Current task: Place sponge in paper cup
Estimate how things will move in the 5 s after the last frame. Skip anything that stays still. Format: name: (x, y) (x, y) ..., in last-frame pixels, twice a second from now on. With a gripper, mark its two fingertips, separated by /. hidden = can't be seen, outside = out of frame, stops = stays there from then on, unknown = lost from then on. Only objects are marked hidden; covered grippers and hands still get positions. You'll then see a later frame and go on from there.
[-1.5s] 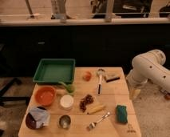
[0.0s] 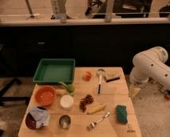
robot's right gripper: (130, 96)/(130, 77) (124, 97)/(135, 84) (122, 97)/(136, 85) (120, 98)/(137, 91) (118, 101)/(136, 96) (115, 106)/(133, 102) (114, 108)/(133, 106) (116, 110)/(134, 110) (115, 113)/(133, 113) (114, 114)/(132, 114) (114, 114)/(132, 115)

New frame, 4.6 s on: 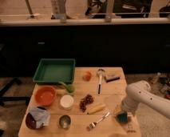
green sponge: (122, 114) (122, 114) (123, 114) (124, 112) (125, 107) (122, 103) (117, 100) (116, 99) (111, 100) (102, 100) (93, 100)
robot's right gripper: (114, 114)/(132, 115) (113, 114)/(131, 114) (118, 114)/(126, 115) (124, 113)/(125, 113) (125, 108)/(126, 108) (122, 104)/(123, 103) (116, 100)/(117, 99) (116, 100)/(116, 99) (114, 100)/(114, 99) (102, 100)/(103, 99) (93, 100)/(93, 99)

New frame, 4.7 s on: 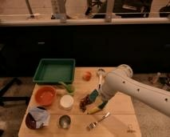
green sponge: (98, 100) (89, 100) (79, 102) (75, 102) (74, 102) (69, 99) (66, 98) (63, 98) (62, 98) (61, 97) (63, 96)
robot's right gripper: (99, 100)/(100, 99) (90, 101)/(91, 100) (81, 101)/(81, 100) (74, 102)/(75, 101) (74, 102)/(75, 101) (70, 100)/(71, 99) (66, 98)/(67, 97) (63, 99)/(64, 98) (60, 99)/(60, 98) (60, 98)/(61, 97) (64, 97)/(64, 96)

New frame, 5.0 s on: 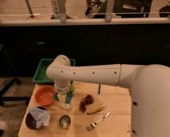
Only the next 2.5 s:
green sponge: (63, 96) (65, 98) (65, 99) (65, 99) (66, 99) (67, 99)
robot's right gripper: (64, 97)/(64, 96) (66, 98)/(67, 97) (66, 100)/(67, 96) (64, 105)/(69, 92) (63, 107)/(70, 90) (63, 107)/(70, 90)

